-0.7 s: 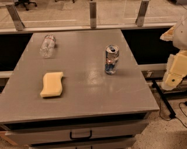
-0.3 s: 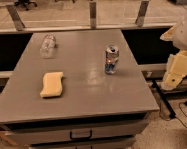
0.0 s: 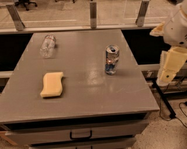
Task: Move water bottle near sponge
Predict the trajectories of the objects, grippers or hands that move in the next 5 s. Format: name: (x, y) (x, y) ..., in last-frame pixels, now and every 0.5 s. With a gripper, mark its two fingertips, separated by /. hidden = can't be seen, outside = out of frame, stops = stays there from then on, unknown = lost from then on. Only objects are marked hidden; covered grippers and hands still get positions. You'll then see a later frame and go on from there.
robot gripper: (150, 34)/(160, 84) (117, 22)/(139, 71) (93, 14)/(124, 60) (80, 10)/(114, 53) (66, 5)/(102, 44) (52, 1)/(90, 35) (45, 6)/(85, 33) (39, 9)/(81, 32) (36, 15)/(77, 33) (32, 22)/(73, 35) (30, 27)/(70, 37)

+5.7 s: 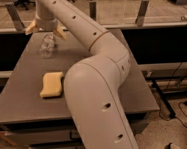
clear plastic water bottle: (48, 45) (48, 45) (48, 45) (47, 46) (49, 44) (51, 48) (52, 53) (52, 58) (53, 60) (54, 60) (54, 61)
robot gripper: (26, 34)/(65, 40) (27, 39)/(64, 44) (33, 45)/(60, 48) (38, 48)/(55, 51) (42, 47)/(57, 49) (44, 50)/(59, 53) (44, 56)/(59, 59) (44, 62)/(59, 65) (41, 62)/(62, 67) (35, 59)/(67, 66) (31, 56)/(71, 64)

